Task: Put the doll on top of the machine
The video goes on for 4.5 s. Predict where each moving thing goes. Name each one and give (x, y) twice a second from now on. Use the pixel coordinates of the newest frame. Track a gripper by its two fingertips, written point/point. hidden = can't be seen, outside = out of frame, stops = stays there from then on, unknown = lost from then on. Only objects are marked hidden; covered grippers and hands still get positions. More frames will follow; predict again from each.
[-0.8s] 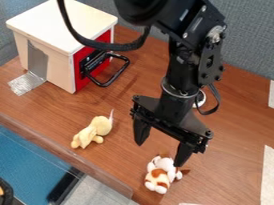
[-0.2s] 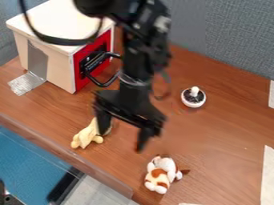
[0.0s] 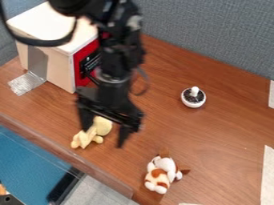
yellow plush doll: (92, 132) (92, 132) (91, 123) (87, 95) (65, 49) (49, 36) (49, 29) (55, 26) (61, 22) (66, 19)
black robot gripper: (85, 131)/(119, 147) (74, 136)/(100, 149) (69, 134)/(86, 142) (70, 108)/(79, 112) (47, 58)/(57, 62) (31, 45)/(42, 49) (33, 39)/(43, 42) (42, 25)/(59, 28) (51, 11)/(74, 14) (58, 0)/(87, 3)

